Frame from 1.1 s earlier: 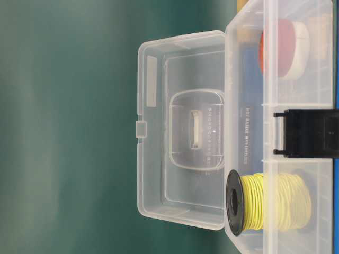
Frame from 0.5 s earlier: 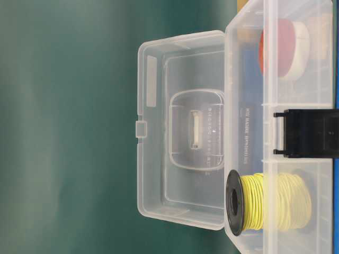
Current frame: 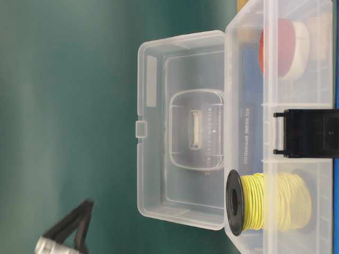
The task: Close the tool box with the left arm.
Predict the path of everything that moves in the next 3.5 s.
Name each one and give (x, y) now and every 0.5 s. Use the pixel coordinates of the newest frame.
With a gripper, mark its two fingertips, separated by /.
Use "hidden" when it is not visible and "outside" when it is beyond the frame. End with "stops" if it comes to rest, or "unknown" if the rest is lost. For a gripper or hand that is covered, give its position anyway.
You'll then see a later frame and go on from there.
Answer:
translucent plastic toolbox lid: (182, 130) (182, 130) (181, 130) (176, 130) (170, 131) (222, 130) stops
black robot gripper: (89, 200)/(94, 203) (129, 159)/(133, 163) (157, 148)/(161, 152) (150, 154)/(156, 161) (140, 167)/(151, 182) (146, 194)/(162, 227) (96, 226)/(108, 253) outside

